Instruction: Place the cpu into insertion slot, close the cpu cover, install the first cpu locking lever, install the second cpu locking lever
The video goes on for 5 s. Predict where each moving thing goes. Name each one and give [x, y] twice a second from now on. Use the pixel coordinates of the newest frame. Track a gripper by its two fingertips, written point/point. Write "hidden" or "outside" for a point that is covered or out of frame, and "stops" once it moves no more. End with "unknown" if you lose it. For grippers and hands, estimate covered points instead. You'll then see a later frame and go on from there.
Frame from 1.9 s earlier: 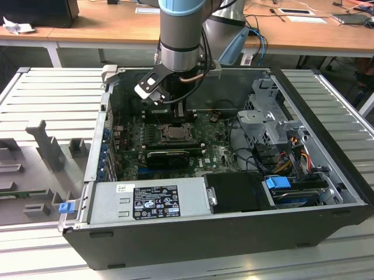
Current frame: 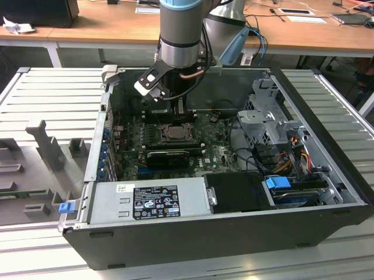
gripper: [177, 125]/[177, 124] [177, 123]/[177, 123] [177, 119]/[177, 119] stops

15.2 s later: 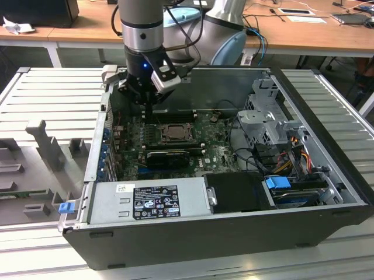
metal CPU locking lever: [155, 116] [155, 116] [155, 116] [156, 115] [157, 115] [158, 114] [162, 115] [171, 118] stops
gripper: [149, 116]/[149, 116] [147, 116]/[147, 116] [147, 113]/[147, 113] [148, 112]/[148, 112] [151, 112]/[151, 112] [153, 112]/[152, 112] [155, 112]/[155, 112] [162, 112]/[162, 112] [171, 112]/[171, 112] [172, 113]/[172, 113] [173, 116]/[173, 116]

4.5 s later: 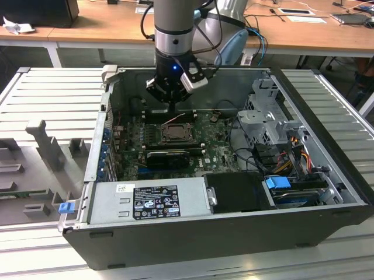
gripper: [172, 113]/[172, 113] [173, 116]/[173, 116] [173, 116]/[173, 116] [174, 117]/[174, 117] [176, 117]/[176, 117] [178, 117]/[178, 117] [180, 119]/[180, 119] [181, 120]/[180, 120] stops

